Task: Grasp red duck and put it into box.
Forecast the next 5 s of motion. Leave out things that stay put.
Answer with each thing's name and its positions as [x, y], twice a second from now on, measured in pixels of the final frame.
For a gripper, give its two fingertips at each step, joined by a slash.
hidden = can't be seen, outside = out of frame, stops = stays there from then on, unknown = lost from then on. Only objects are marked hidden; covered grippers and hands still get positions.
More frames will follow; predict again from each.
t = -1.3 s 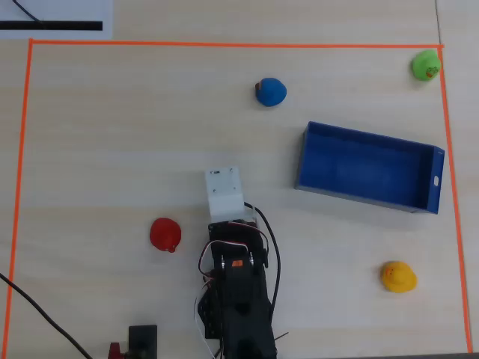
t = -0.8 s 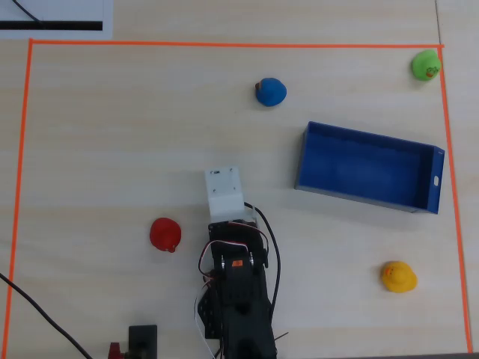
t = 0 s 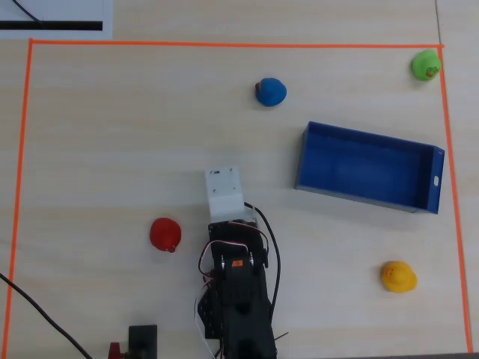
red duck: [165, 234] [165, 234] [165, 234] [165, 234] hidden hidden hidden [167, 232] [167, 232] [173, 230] [185, 203]
gripper: [231, 222]/[231, 222] [231, 222]/[231, 222] [231, 222]/[231, 222] [222, 223]/[221, 223] [218, 208]/[214, 209] [169, 211]/[151, 218] [193, 242]/[171, 247] [191, 239]/[169, 243] [182, 233]/[160, 237] [185, 234]/[172, 236] [195, 227]/[189, 227]

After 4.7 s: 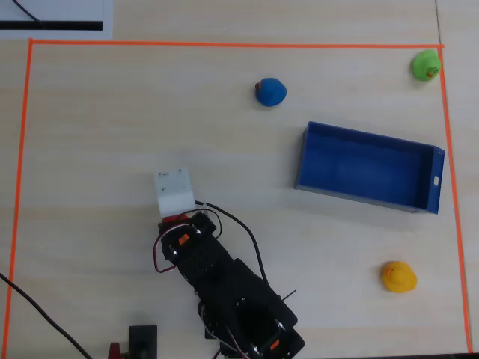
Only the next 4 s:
red duck: [176, 228] [192, 186] [340, 104] hidden hidden [377, 180] stops
gripper: [187, 233]/[181, 234] [201, 188]/[195, 188] [336, 115]/[331, 112] [382, 164]/[378, 160] [395, 168]/[384, 154] [397, 157]/[390, 146] [266, 125]/[266, 125] [235, 220]/[235, 220] [233, 224]/[233, 224]

